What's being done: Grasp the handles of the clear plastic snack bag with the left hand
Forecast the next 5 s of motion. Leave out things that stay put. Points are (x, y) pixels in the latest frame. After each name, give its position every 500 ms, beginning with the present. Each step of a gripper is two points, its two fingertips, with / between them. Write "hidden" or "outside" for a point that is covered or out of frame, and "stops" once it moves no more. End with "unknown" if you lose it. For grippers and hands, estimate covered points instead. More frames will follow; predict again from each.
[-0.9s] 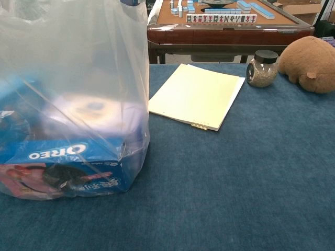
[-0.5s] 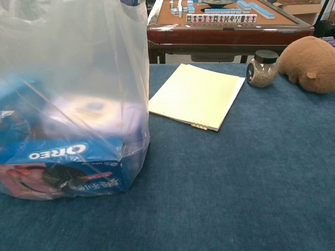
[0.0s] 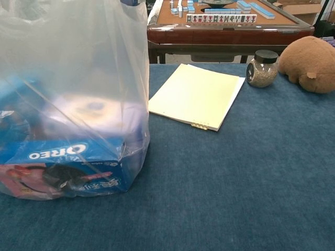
clear plastic snack bag: (67, 99) (67, 99) (67, 99) (67, 99) (66, 100) (65, 101) (66, 102) (69, 102) (73, 101) (76, 101) (79, 101)
left gripper: outside outside outside outside outside (17, 17)/(16, 1) (47, 28)/(61, 6) (79, 22)/(83, 1) (90, 15)/(90, 0) (105, 15)/(109, 2) (126, 18)/(135, 4)

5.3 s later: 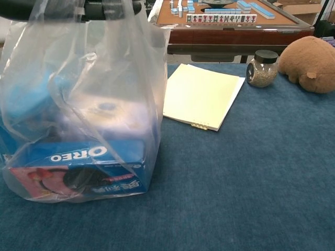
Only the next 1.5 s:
clear plastic snack bag: (83, 101) (82, 102) (74, 103) (69, 104)
left gripper: (140, 9)/(140, 4) (133, 1)/(133, 0) outside outside

